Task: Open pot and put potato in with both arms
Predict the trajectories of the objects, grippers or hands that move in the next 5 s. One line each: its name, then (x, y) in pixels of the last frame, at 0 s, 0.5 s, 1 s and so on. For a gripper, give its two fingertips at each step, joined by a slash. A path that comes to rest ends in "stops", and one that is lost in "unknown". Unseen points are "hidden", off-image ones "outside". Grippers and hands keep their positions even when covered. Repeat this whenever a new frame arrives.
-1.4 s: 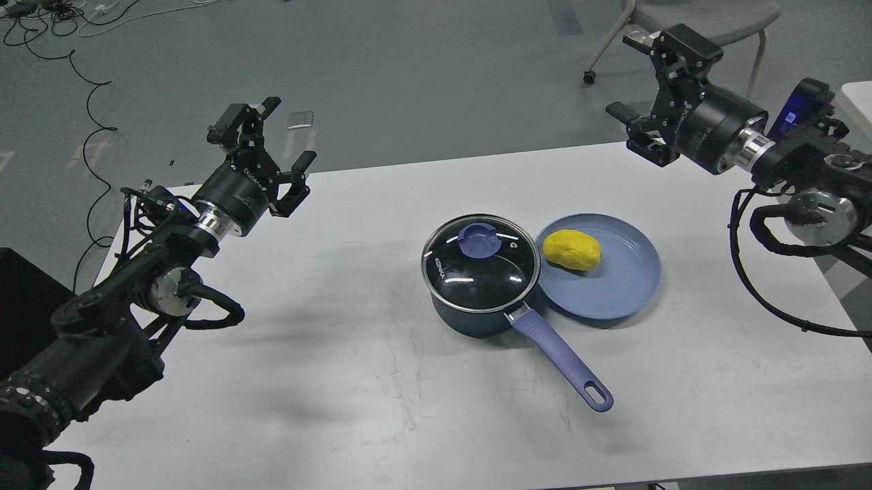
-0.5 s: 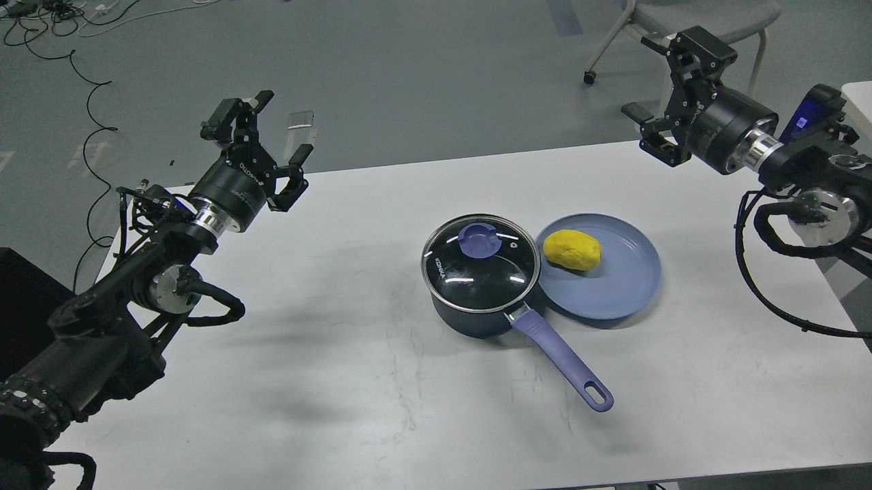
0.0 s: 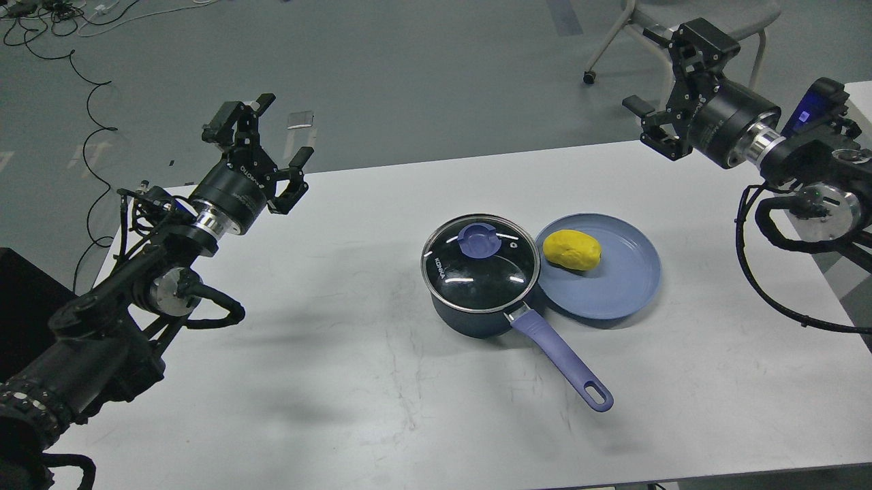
robot's left gripper: (264, 92)/(303, 139) (268, 94)/(307, 141) (283, 62)/(307, 112) (400, 96)/(375, 110) (507, 202)/(468, 162) (514, 238)/(482, 188) (514, 268)/(486, 218) (507, 262)/(478, 215) (506, 262)/(480, 222) (502, 270)/(473, 224) (502, 252)/(470, 210)
robot's right gripper: (652, 28)/(630, 94) (653, 34)/(631, 99) (655, 39)/(634, 103) (690, 62)/(668, 122) (712, 98)/(692, 154) (716, 99)/(696, 155) (716, 100)/(697, 156) (722, 103)/(702, 159) (725, 107)/(706, 162) (732, 107)/(712, 162) (731, 111)/(713, 165)

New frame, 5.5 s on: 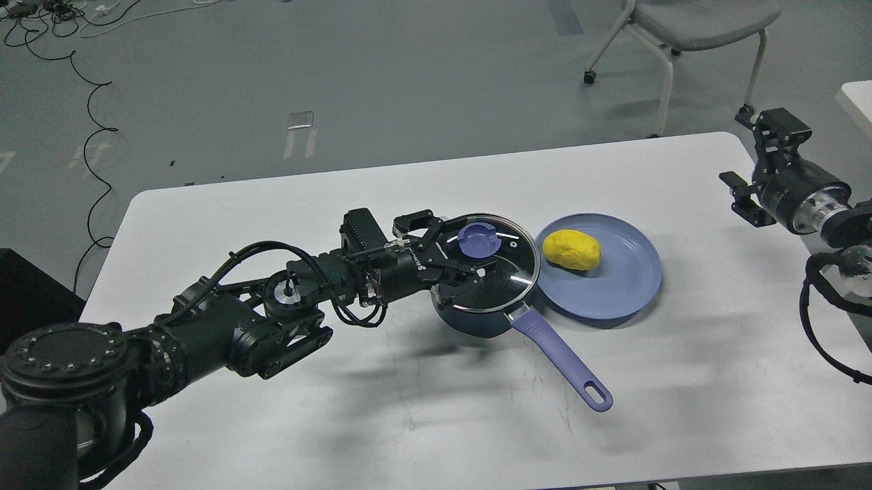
glass lid with blue knob: (480, 261) (478, 258) (467, 252) (453, 244) (374, 260) (317, 288) (315, 303) (309, 304) stops
robot's left gripper: (499, 261)/(474, 226) (492, 251)/(482, 238) (473, 241)/(465, 229) (470, 214)/(460, 201) (343, 177)/(331, 171) (319, 267)/(307, 261) (325, 294)/(300, 283) (330, 299)/(292, 284) (271, 153)/(236, 166) (222, 48)/(235, 98) (214, 54)/(228, 104)
robot's right gripper: (745, 115)/(727, 169) (747, 119)/(729, 173) (747, 120)/(730, 174) (745, 122)/(727, 175) (745, 123)/(728, 177) (736, 126)/(719, 179) (737, 125)/(720, 178) (736, 126)/(719, 179) (640, 92)/(664, 125) (595, 221)/(633, 198) (557, 251)/(586, 219)

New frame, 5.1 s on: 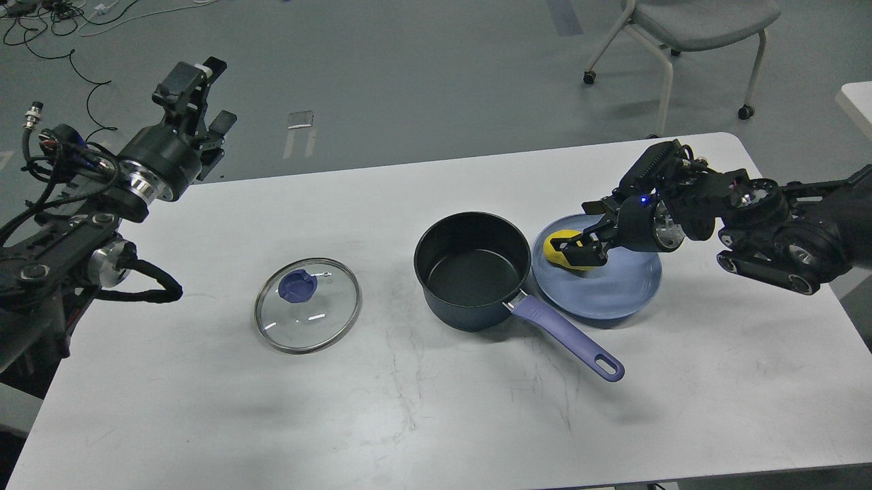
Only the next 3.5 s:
yellow potato: (572, 250) (572, 250) (570, 244) (518, 200) (445, 238) (460, 268) (450, 268) (447, 267)
robot's right gripper: (557, 245)/(586, 213) (567, 261)/(592, 234) (575, 251)/(588, 238) (525, 178)/(539, 163) (447, 243)/(460, 222) (453, 258)/(481, 219) (433, 44)/(470, 70) unknown

